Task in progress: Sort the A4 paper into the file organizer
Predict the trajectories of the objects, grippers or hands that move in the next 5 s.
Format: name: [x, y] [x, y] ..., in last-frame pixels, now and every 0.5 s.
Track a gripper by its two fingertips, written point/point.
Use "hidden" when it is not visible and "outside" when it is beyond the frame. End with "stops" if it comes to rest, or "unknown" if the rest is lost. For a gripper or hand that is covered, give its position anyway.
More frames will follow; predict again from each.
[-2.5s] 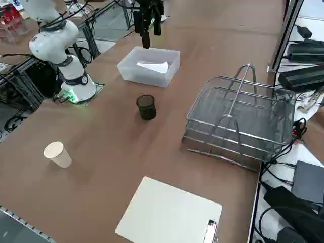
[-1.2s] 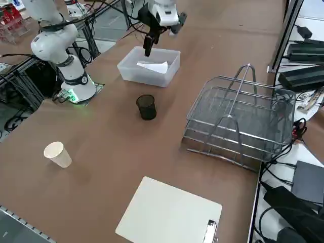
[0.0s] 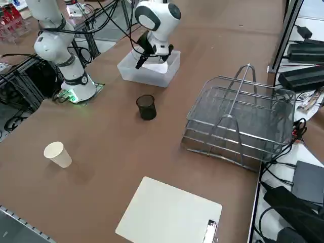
white A4 paper sheet: [152, 68] [152, 68] [152, 68] [152, 68] [152, 68] [154, 66] [162, 62] [184, 54] [206, 47] [217, 53] [216, 73]
gripper: [137, 68]/[143, 59] [136, 69]/[141, 62] [135, 69]/[139, 64] [135, 69]/[138, 65] [136, 68]/[137, 67] [138, 61]/[138, 61] [146, 49]/[146, 48] [160, 37]/[160, 37] [181, 35]/[181, 35] [190, 46]/[191, 46] [197, 56]/[197, 55]

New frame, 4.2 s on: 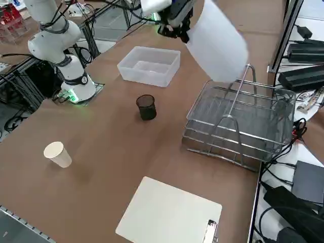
white A4 paper sheet: [217, 43] [216, 63] [216, 84] [218, 100] [228, 104] [239, 107] [246, 111] [246, 112] [244, 112] stops
gripper: [187, 39]/[187, 39] [194, 52]/[194, 51] [197, 60]/[197, 60] [203, 60]/[203, 60] [211, 71]/[211, 71] [217, 77]/[217, 77] [219, 83]/[219, 83] [220, 88]/[220, 88] [217, 91]/[224, 87] [210, 90]/[228, 77] [200, 80]/[217, 64]

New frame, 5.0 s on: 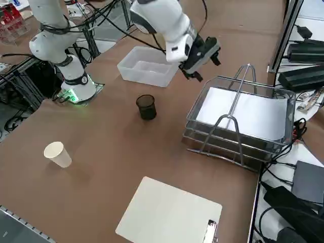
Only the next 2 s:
gripper: [200, 80]/[217, 64] [185, 72]/[200, 56] [163, 55]/[175, 41] [148, 36]/[161, 24] [142, 30]/[154, 19]

